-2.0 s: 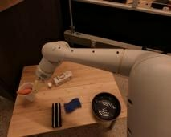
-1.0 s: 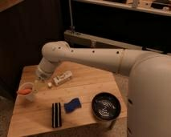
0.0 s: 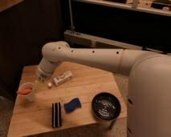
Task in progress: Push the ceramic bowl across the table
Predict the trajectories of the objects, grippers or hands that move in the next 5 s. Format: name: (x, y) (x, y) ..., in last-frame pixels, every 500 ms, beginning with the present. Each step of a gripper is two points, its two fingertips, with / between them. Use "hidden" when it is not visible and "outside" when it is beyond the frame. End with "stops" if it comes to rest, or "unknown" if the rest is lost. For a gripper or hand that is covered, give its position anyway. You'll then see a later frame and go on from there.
black ceramic bowl: (106, 107) (106, 107) (106, 107) (106, 107) (106, 107) (106, 107) (106, 107) (103, 104) (100, 99) (95, 91) (94, 89)
robot's right gripper: (33, 92)/(37, 78) (40, 95)/(45, 81) (61, 105)/(68, 93) (82, 112)/(89, 101) (103, 116)/(111, 107) (117, 123)/(126, 115) (111, 128)/(119, 120) (104, 126)/(112, 116) (100, 119)/(107, 109) (93, 108)/(100, 98) (92, 104)/(98, 95)

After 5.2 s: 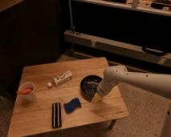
black ceramic bowl: (93, 88) (93, 88) (93, 88) (93, 88) (93, 88) (93, 88) (93, 88) (91, 85) (88, 82) (86, 79) (84, 76)
robot's right gripper: (92, 102)/(98, 92) (92, 93)/(97, 86) (102, 102)/(102, 101) (99, 107)/(100, 106) (97, 101)/(98, 100) (101, 103)/(101, 102) (100, 99)/(101, 98) (96, 95)/(97, 94) (94, 91)/(94, 90) (90, 87)/(90, 86) (88, 85)/(88, 85)

